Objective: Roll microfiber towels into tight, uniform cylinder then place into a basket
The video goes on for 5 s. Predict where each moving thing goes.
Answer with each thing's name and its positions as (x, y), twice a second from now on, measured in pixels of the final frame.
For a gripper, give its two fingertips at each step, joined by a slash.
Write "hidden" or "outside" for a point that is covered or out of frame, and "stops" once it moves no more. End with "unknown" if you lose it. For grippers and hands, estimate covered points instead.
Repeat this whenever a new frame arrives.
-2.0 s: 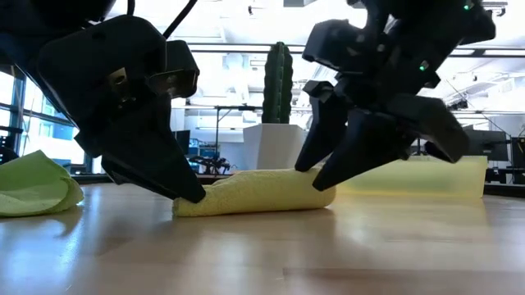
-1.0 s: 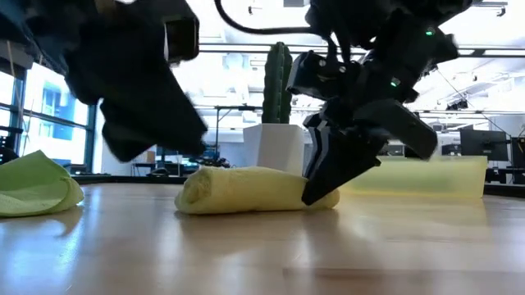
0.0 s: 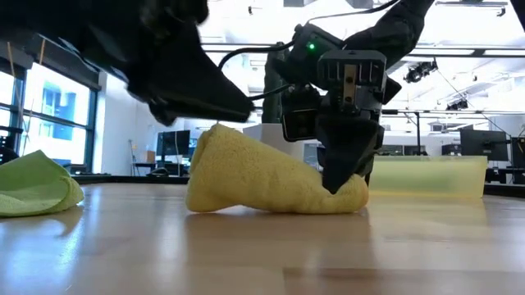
yellow microfiber towel: (267, 178) (275, 196) (274, 195) (274, 194) (272, 194) (268, 194) (264, 195) (259, 196) (263, 193) (298, 166) (332, 162)
robot's left gripper: (252, 104)/(255, 97) (234, 176)/(238, 173) (221, 207)/(225, 206) (219, 209)/(224, 208) (220, 209)/(224, 208) (222, 208)/(226, 207) (223, 207)/(228, 206) (227, 205)/(231, 203) (231, 147)/(234, 136) (228, 30)/(228, 10) outside
robot's right gripper: (328, 200)/(328, 200) (328, 201)/(328, 202) (319, 160)/(309, 172) (321, 143)/(302, 138) (321, 180)/(308, 169) (325, 182)/(312, 170) (311, 198)/(296, 180) (303, 221)/(283, 200) (295, 219)/(291, 214) (309, 182)/(309, 182) (365, 125)/(365, 125)

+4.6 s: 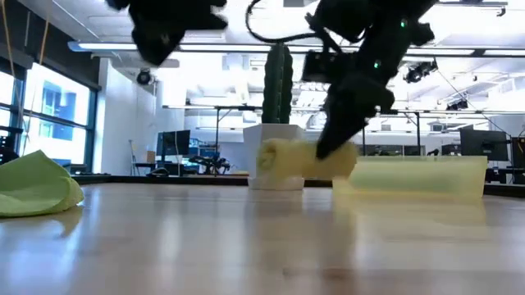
yellow microfiber towel: (306, 160) (339, 163) (372, 166) (379, 177) (382, 181) stops
green microfiber towel: (34, 188) (34, 188) (34, 188) (34, 188) (34, 188) (34, 188) (34, 188) (34, 189) (51, 192) (77, 195) (103, 196)
robot's left gripper: (228, 11)/outside (231, 3)/outside (214, 29)/(214, 16) (205, 25)/(204, 12) (208, 27)/(208, 13) (206, 54)/(208, 43) outside outside outside (31, 193)/(37, 194) (131, 192)/(139, 191)
robot's right gripper: (316, 158)/(316, 158) (373, 126)/(373, 126) (384, 160)/(384, 160) (394, 182)/(394, 182) (387, 168)/(391, 165) (383, 147)/(388, 145) (347, 102)/(350, 106) (350, 94)/(353, 99) (353, 94)/(359, 101) (352, 78)/(356, 89) (366, 54)/(365, 70)

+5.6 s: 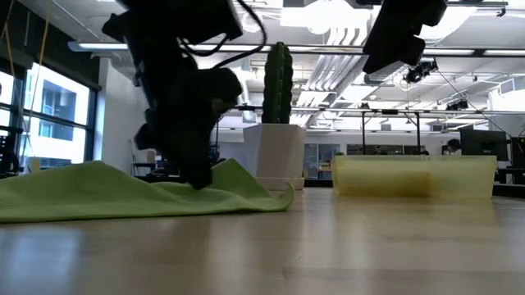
green microfiber towel: (135, 194) (135, 194) (135, 194) (135, 194) (135, 194) (136, 194) (145, 194) (174, 195) (203, 196) (220, 197) (221, 197)
robot's left gripper: (201, 178)/(207, 176) (242, 157)/(248, 155) (232, 145)/(238, 143) (169, 151)/(170, 150) (117, 153)/(112, 156) (150, 186)/(150, 190) (258, 197)/(264, 199) (336, 185)/(342, 185) (166, 85)/(146, 74) (90, 181)/(49, 186) (83, 205)/(71, 207)
robot's right gripper: (366, 53)/(366, 69) (360, 47)/(361, 64) (361, 48)/(361, 65) (346, 44)/(349, 61) (343, 87)/(342, 99) (334, 122)/(328, 127) (388, 72)/(378, 80) (400, 60)/(386, 66) (413, 117)/(384, 110) (400, 179)/(371, 167) (393, 178)/(364, 166)

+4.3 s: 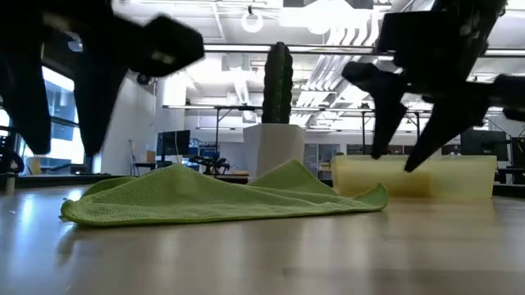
green microfiber towel: (220, 197) (220, 197) (221, 197) (220, 180) (217, 138) (220, 104) (247, 101) (238, 102) (282, 67) (247, 81) (232, 104)
robot's left gripper: (89, 138)/(46, 137) (95, 202)/(64, 208) (97, 204)/(95, 204) (89, 201)/(89, 201) (133, 86)/(133, 86) outside outside outside outside outside outside
robot's right gripper: (404, 169)/(376, 158) (394, 177)/(366, 165) (394, 208)/(362, 194) (378, 208)/(377, 207) (348, 113)/(348, 113) (330, 13)/(330, 13) (323, 21)/(323, 21) (311, 10)/(311, 10) outside outside (298, 12)/(298, 12)

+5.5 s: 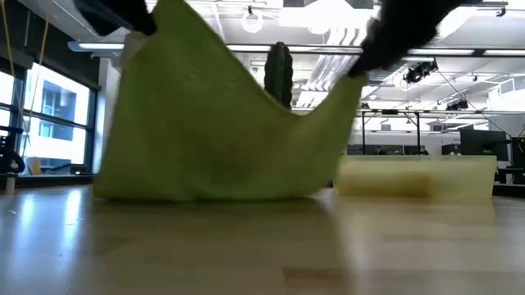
green microfiber towel: (223, 135) (215, 151) (203, 177) (197, 186) (198, 185) (194, 187) (189, 192) (185, 197) (179, 198) (201, 196) (207, 195)
robot's left gripper: (156, 19)/(156, 19) (131, 51)/(131, 51) (104, 130)/(104, 130) (110, 143)/(110, 143) (113, 140)/(113, 140) (104, 146)/(104, 146) (97, 149)/(97, 149) (76, 156)/(82, 158) (71, 155)/(78, 160) (143, 152)/(152, 147) (169, 149)/(172, 149)
robot's right gripper: (346, 71)/(346, 71) (364, 98)/(364, 98) (313, 155)/(313, 155) (298, 163)/(298, 163) (291, 157)/(291, 157) (288, 166)/(288, 166) (282, 146)/(283, 147) (295, 160)/(295, 165) (310, 193)/(315, 200) (300, 195)/(304, 190) (281, 140)/(288, 144)

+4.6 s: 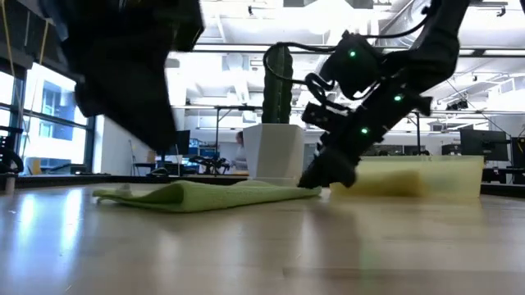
green microfiber towel: (207, 195) (207, 195) (207, 195) (207, 195) (207, 195) (232, 204) (247, 206) (249, 206) (249, 206) (254, 207) (267, 207)
robot's left gripper: (166, 141)/(173, 133) (156, 155)/(158, 158) (142, 172)/(144, 177) (164, 170)/(167, 169) (202, 164)/(207, 165) (256, 196)/(267, 193) (329, 152)/(344, 141) (211, 60)/(203, 36) (184, 121)/(160, 116) (182, 175)/(155, 178) (191, 209)/(166, 213)
robot's right gripper: (297, 188)/(300, 182) (280, 134)/(287, 141) (285, 152)/(294, 161) (287, 160)/(292, 166) (291, 165)/(294, 171) (294, 169)/(297, 175) (295, 171)/(298, 176) (297, 174)/(299, 179) (288, 160)/(291, 167) (329, 121)/(312, 137) (376, 174)/(343, 164)

